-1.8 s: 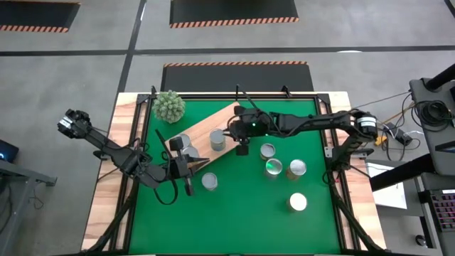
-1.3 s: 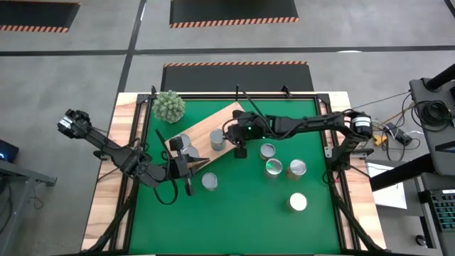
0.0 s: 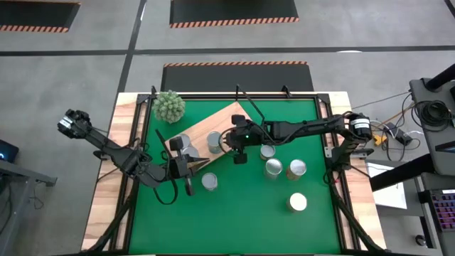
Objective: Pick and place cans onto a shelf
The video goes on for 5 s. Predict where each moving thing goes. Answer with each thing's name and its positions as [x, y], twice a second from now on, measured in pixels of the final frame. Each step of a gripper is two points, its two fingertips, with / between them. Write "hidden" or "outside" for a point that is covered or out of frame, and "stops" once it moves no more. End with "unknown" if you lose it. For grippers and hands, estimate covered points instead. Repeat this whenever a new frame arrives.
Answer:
tin can with grey lid: [215, 142] [215, 142] [216, 142] [220, 141] [224, 139] [228, 137] [233, 135] stops
robot's right gripper: [223, 140]/[223, 138] [215, 136]/[215, 135] [218, 137]/[218, 135] [225, 137]/[225, 135] [225, 139]/[224, 138] [231, 131]/[231, 129] [234, 131]/[235, 129] [236, 128]/[236, 126] [269, 164]/[269, 162] [280, 175]/[281, 165] [274, 177]/[276, 161]

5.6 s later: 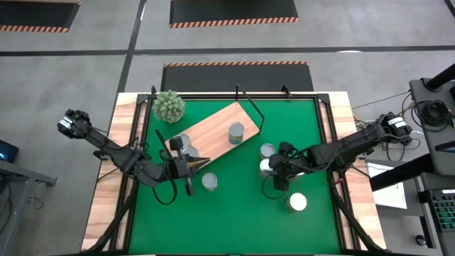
tin can with pink label: [267, 169] [263, 168] [262, 169] [260, 167] [259, 166] [244, 169] [222, 177] [223, 206] [230, 234] [232, 243] [231, 229]
tin can with grey lid: [209, 181] [209, 181] [209, 181] [209, 181] [209, 181] [209, 182] [205, 190] hidden [198, 204] stops
robot's left gripper: [210, 159]/[210, 159] [210, 158]/[210, 158] [210, 158]/[210, 158] [210, 158]/[210, 158] [210, 158]/[210, 158] [217, 163]/[217, 163] [219, 171]/[219, 171] [223, 186]/[223, 186] [236, 227]/[236, 227] [228, 241]/[228, 241] [223, 242]/[223, 242]
robot's right gripper: [268, 175]/[270, 161] [267, 172]/[268, 163] [266, 174]/[267, 162] [268, 176]/[270, 159] [261, 174]/[263, 157] [257, 171]/[258, 159] [256, 169]/[255, 160] [255, 169]/[254, 161] [256, 176]/[254, 165] stops

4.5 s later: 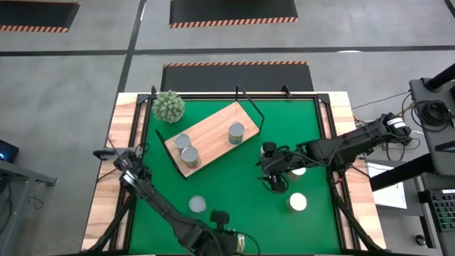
tin can with pink label: [232, 243] [231, 229] [230, 214] [230, 201] [230, 191] [232, 186] [236, 182] [247, 176] [248, 168] [250, 168] [252, 167]
robot's left gripper: [228, 241]/[228, 241] [223, 242]/[223, 242] [227, 221]/[227, 221] [232, 204]/[233, 211] [231, 189]/[232, 204] [229, 180]/[231, 191] [233, 179]/[235, 188] [241, 181]/[242, 185] [247, 164]/[249, 176] [249, 153]/[252, 166] [249, 154]/[251, 166]
robot's right gripper: [257, 178]/[255, 167] [257, 179]/[255, 168] [257, 181]/[255, 168] [264, 181]/[261, 165] [267, 181]/[264, 164] [269, 181]/[266, 165] [267, 181]/[264, 165] [270, 180]/[266, 163] [272, 180]/[269, 164] stops

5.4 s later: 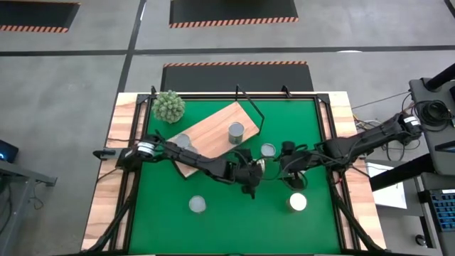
tin can with pink label: [254, 166] [259, 170] [259, 176] [259, 185] [259, 187] [262, 179] [259, 171] [254, 164] [250, 160] stops
robot's left gripper: [255, 161]/[256, 171] [256, 164]/[258, 173] [257, 164]/[260, 180] [258, 174]/[259, 192] [255, 182]/[256, 197] [261, 170]/[263, 185] [263, 159]/[266, 175] [251, 154]/[257, 170] [246, 149]/[253, 164] [246, 150]/[253, 165] [246, 151]/[253, 169]
robot's right gripper: [277, 179]/[273, 163] [280, 175]/[278, 159] [280, 176]/[278, 159] [280, 176]/[278, 159] [280, 176]/[278, 159] [281, 173]/[278, 156] [281, 170]/[278, 152] [270, 168]/[267, 148] [256, 170]/[253, 150] stops

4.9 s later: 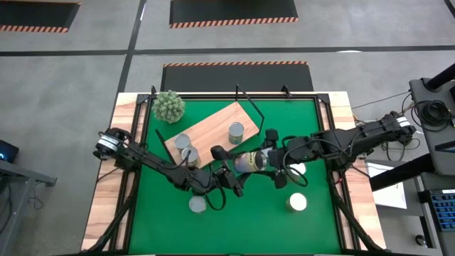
tin can with pink label: [250, 162] [252, 151] [231, 129] [223, 112] [223, 111] [224, 114] stops
robot's left gripper: [246, 151]/[253, 168] [236, 156]/[243, 176] [204, 147]/[216, 166] [196, 142]/[209, 159] [196, 142]/[209, 159] [196, 142]/[210, 159] [196, 142]/[210, 159] [196, 142]/[210, 159] [196, 142]/[210, 159] [196, 142]/[210, 159] [199, 145]/[212, 163]
robot's right gripper: [253, 171]/[250, 154] [254, 160]/[253, 143] [229, 135]/[228, 119] [221, 113]/[221, 101] [222, 114]/[223, 102] [223, 116]/[224, 103] [223, 115]/[223, 102] [221, 114]/[221, 101] [219, 118]/[220, 105] [219, 117]/[220, 103] [232, 127]/[230, 110]

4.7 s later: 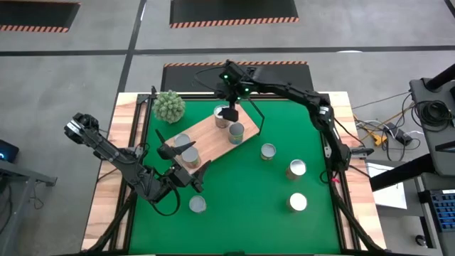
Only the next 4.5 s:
robot's left gripper: [196, 142]/[210, 159] [205, 150]/[216, 170] [219, 176]/[223, 198] [197, 215]/[206, 230] [202, 217]/[209, 231] [223, 194]/[225, 210] [218, 174]/[219, 187] [203, 155]/[209, 168] [201, 150]/[208, 163] [199, 146]/[208, 159]
robot's right gripper: [219, 114]/[220, 99] [243, 153]/[237, 135] [263, 184]/[256, 164] [271, 181]/[263, 161] [270, 176]/[264, 156] [289, 163]/[295, 148] [303, 167]/[314, 155] [294, 173]/[304, 161] [293, 176]/[303, 164] [291, 175]/[300, 162]

